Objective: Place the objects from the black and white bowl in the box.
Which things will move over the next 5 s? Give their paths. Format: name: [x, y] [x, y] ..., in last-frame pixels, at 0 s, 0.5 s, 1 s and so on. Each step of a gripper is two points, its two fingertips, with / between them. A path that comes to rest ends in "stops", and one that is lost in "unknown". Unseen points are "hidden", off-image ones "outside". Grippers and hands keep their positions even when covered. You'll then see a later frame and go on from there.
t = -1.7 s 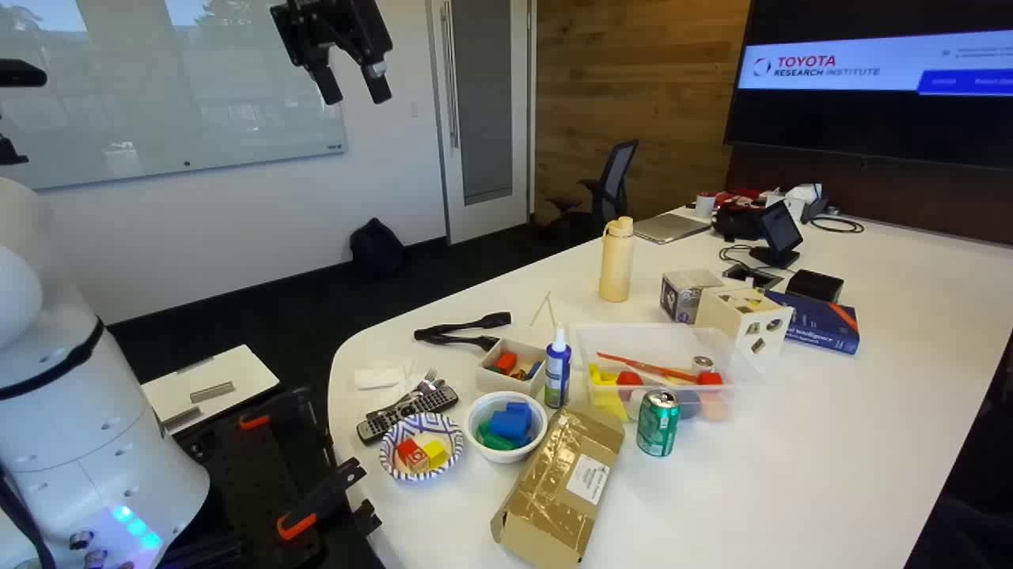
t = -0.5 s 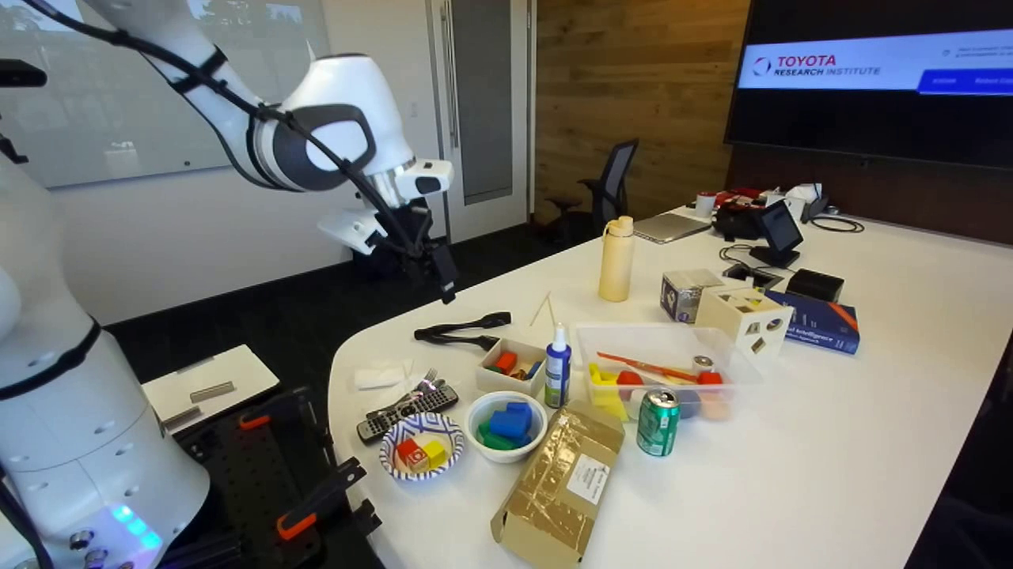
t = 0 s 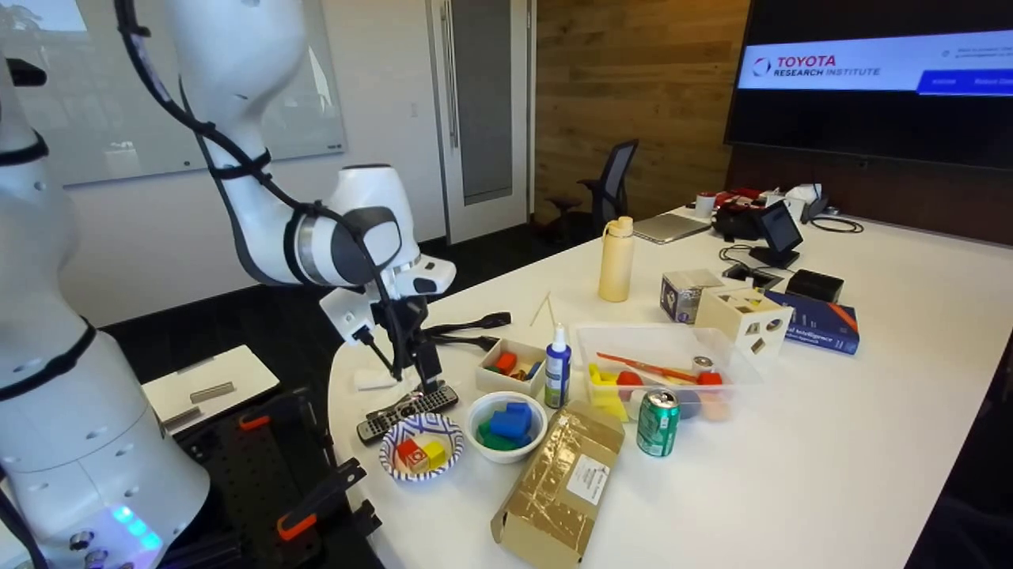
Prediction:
yellow block: [435, 454] [435, 454] [437, 452] [441, 443] [444, 434] [446, 422] [448, 400] [470, 372] [492, 344] [509, 358] [514, 371]
red block: [407, 450] [407, 450] [409, 445] [416, 435] stops
wooden letter block: [418, 460] [418, 460] [417, 456] [422, 447] [426, 441] stops
gripper: [432, 387]/[410, 364] [420, 438]/[405, 409] [430, 464]/[417, 434] [444, 450]/[433, 422] [454, 440]/[446, 421] [449, 432]/[445, 422] [458, 406]/[452, 397] [494, 337]/[485, 330] [506, 337]/[496, 331] [515, 341]/[497, 331] [485, 364]/[460, 345]

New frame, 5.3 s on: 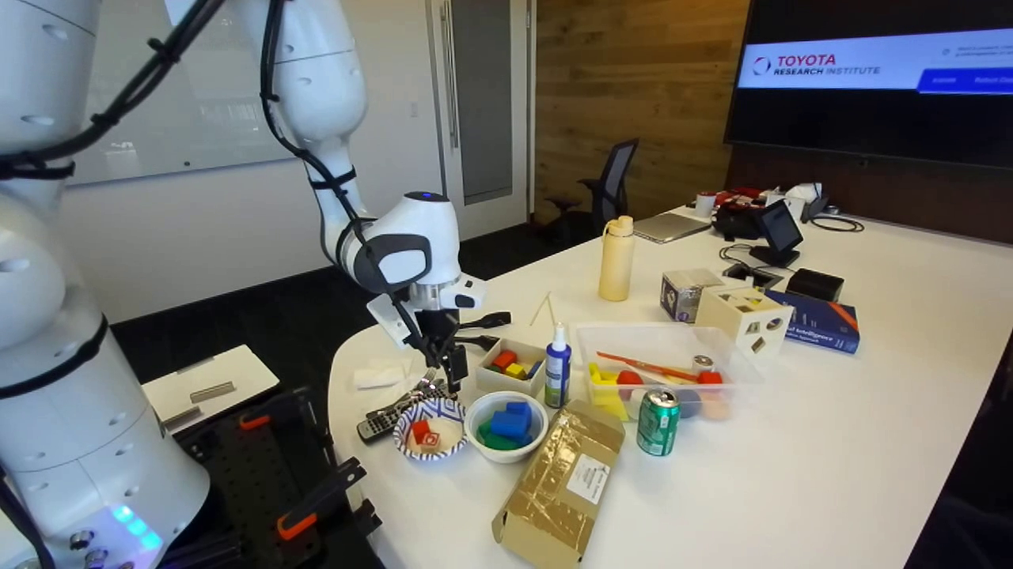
red block: [419, 431] [419, 431] [419, 431] [420, 432] [420, 433] [416, 431] [416, 429] [421, 427] [438, 407] [469, 381] [502, 353]
gripper: [455, 390]/[434, 366] [429, 401]/[411, 374] [416, 429]/[403, 398] [418, 441]/[412, 407] [417, 449]/[419, 414] [411, 450]/[417, 416] [410, 441]/[413, 423] [414, 439]/[416, 427] [430, 419]/[431, 407] [470, 371]/[467, 362] [500, 358]/[496, 349]

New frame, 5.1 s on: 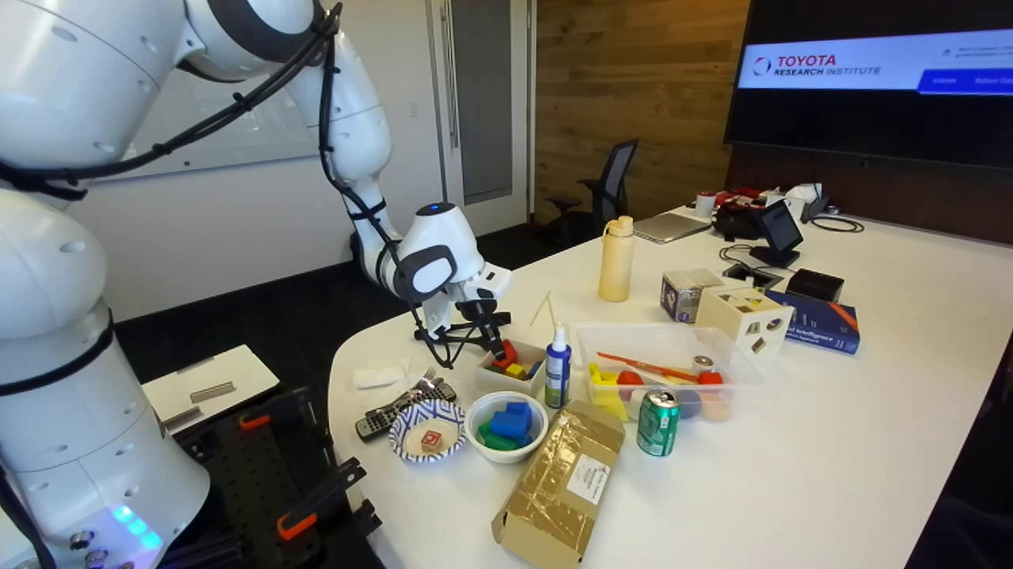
wooden letter block: [432, 441] [432, 441] [432, 441] [432, 441] [432, 441] [432, 441] [432, 441] [434, 436] [452, 420] [472, 397] [492, 374]
gripper: [503, 358]/[499, 349] [514, 355]/[507, 343] [493, 379]/[483, 355] [463, 414]/[457, 386] [432, 441]/[434, 409] [419, 444]/[425, 411] [426, 452]/[432, 419] [433, 449]/[435, 435] [456, 428]/[457, 416] [492, 373]/[490, 363] [509, 351]/[506, 342]

